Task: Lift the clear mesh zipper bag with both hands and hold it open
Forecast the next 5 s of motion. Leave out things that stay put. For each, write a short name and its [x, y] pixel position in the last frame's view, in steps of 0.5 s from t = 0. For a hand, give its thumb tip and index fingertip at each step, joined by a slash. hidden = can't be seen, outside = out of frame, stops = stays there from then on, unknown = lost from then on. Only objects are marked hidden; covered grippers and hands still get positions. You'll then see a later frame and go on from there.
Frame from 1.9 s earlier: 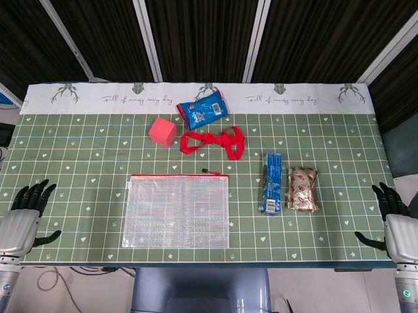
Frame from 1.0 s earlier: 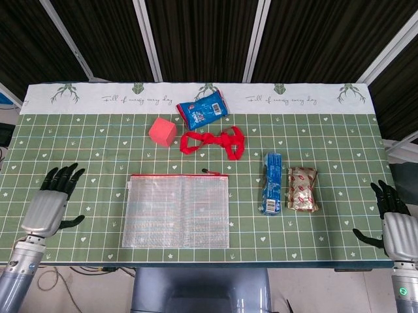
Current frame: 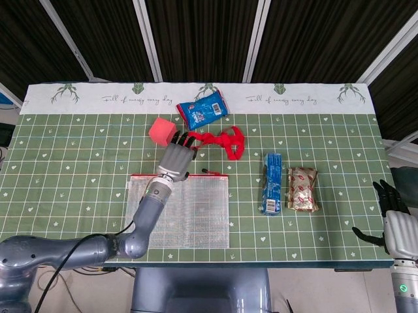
clear mesh zipper bag: [177, 211] [177, 211] [177, 211] [177, 211] [177, 211] [177, 211] [177, 211] [178, 210] [189, 202] [202, 195] [211, 192]
left hand: [188, 174]/[195, 156] [203, 171]/[209, 158] [208, 172]/[214, 161] [210, 172]/[215, 163] [210, 172]/[213, 166] [209, 171]/[211, 168] [211, 169]/[213, 166] [218, 162]/[221, 159] [228, 155]/[231, 151] [235, 151]/[239, 146] [239, 149]/[244, 145]
right hand: [353, 228]/[373, 182] [353, 227]/[374, 182] [354, 227]/[375, 181] [354, 227]/[376, 181] [355, 226]/[377, 181] [355, 226]/[377, 181] [354, 227]/[377, 181] [352, 226]/[375, 181] [337, 218]/[359, 172] [302, 186]/[311, 160] [252, 171]/[255, 155]

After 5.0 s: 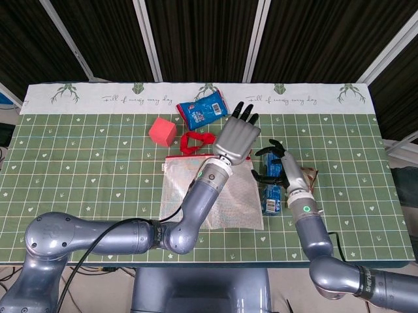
clear mesh zipper bag: [211, 192] [214, 191] [214, 191] [214, 191] [213, 191] [220, 188] [227, 186] [233, 182] [233, 170] [231, 159] [230, 152]
left hand: [239, 149]/[244, 145] [240, 149]/[244, 144] [238, 148]/[243, 143] [237, 147]/[242, 143] [236, 148]/[241, 143] [233, 146]/[237, 141] [224, 144]/[229, 138] [217, 144]/[221, 139] [200, 141]/[204, 135] [175, 137]/[177, 133] [159, 134]/[160, 131]
right hand: [252, 171]/[255, 155] [242, 167]/[249, 155] [245, 164]/[249, 156] [247, 163]/[249, 157] [246, 161]/[249, 157] [249, 156]/[251, 152] [252, 152]/[254, 148] [256, 144]/[259, 141] [268, 136]/[271, 132] [280, 131]/[284, 127] [288, 129]/[291, 125]

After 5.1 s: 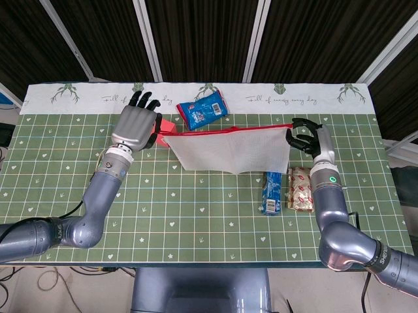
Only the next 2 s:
left hand: [156, 134]/[157, 130] [151, 132]/[152, 128] [147, 133]/[148, 130] [150, 150]/[157, 113] [123, 186]/[131, 140]
right hand: [289, 129]/[292, 125] [295, 128]/[298, 125] [294, 129]/[298, 126] [285, 151]/[310, 117] [305, 185]/[329, 141]

